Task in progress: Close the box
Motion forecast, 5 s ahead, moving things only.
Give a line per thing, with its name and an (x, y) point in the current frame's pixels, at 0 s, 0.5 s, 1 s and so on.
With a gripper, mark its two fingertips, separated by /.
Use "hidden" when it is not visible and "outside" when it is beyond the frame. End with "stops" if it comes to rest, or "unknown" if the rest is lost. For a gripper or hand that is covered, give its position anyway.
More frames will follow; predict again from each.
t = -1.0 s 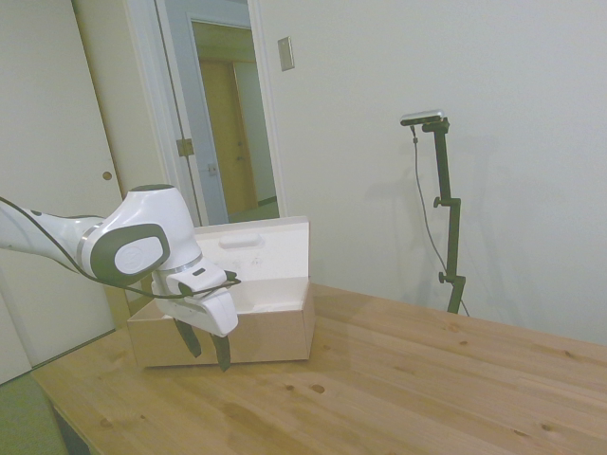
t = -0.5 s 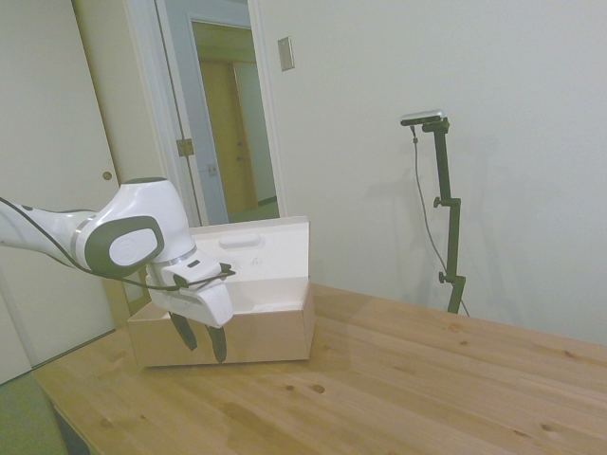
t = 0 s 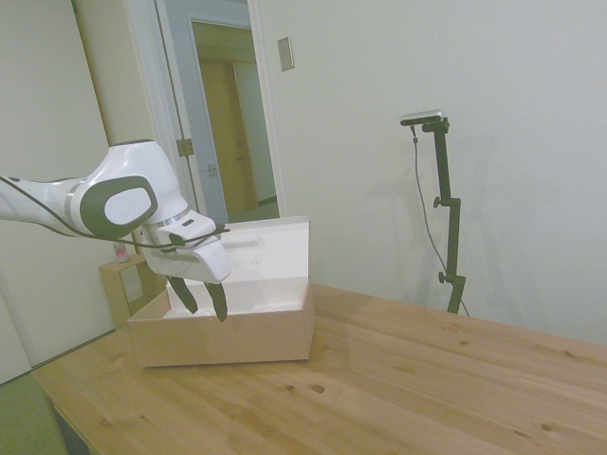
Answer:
gripper: (223, 319)/(196, 313) (233, 285)/(207, 283) (245, 266)/(218, 269) (245, 242)/(218, 249) (242, 227)/(216, 234) (252, 213)/(226, 220) (261, 207)/(236, 214) (273, 220)/(248, 227) (267, 208)/(243, 216) (281, 225)/(256, 231) (267, 215)/(241, 221)

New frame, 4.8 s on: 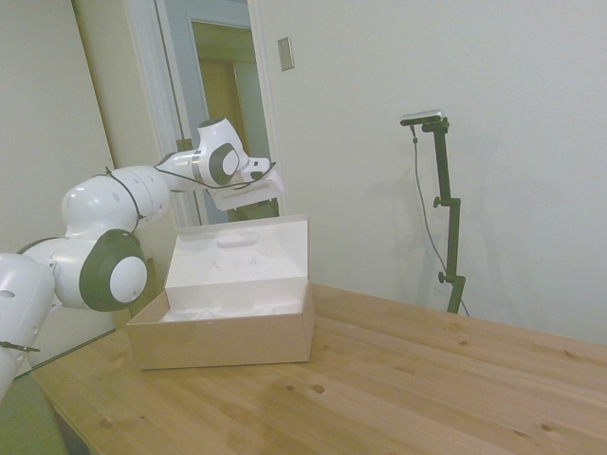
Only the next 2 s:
brown cardboard box: (229, 298) (228, 294) (227, 294) (226, 312) (225, 326)
gripper: (277, 222)/(252, 228) (245, 213)/(219, 219) (231, 238)/(206, 244) (200, 247)/(175, 254) (173, 239)/(147, 248)

